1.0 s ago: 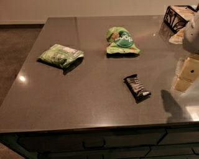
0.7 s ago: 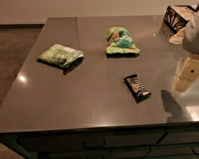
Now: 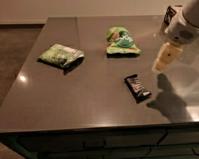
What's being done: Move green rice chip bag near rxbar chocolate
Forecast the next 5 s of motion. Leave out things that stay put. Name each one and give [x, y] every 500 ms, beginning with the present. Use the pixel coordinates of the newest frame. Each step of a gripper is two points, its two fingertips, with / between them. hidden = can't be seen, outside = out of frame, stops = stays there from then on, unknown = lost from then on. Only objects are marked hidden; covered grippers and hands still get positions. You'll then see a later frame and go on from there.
robot gripper: [156, 73]/[153, 69] [146, 64]/[144, 60] [136, 54]/[134, 51] [127, 47]/[125, 45] [120, 46]/[118, 43] [115, 46]/[112, 45] [114, 46]/[111, 45] [115, 46]/[113, 43] [118, 45]/[116, 43] [119, 46]/[118, 44] [121, 48]/[119, 45]

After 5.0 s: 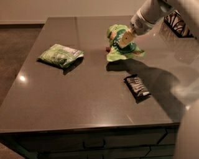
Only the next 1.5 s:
green rice chip bag: [123, 44] [125, 51] [130, 57] [133, 60]
robot gripper: [121, 48]/[119, 45] [123, 55]/[121, 52] [127, 61]/[125, 57] [130, 64]/[128, 60]

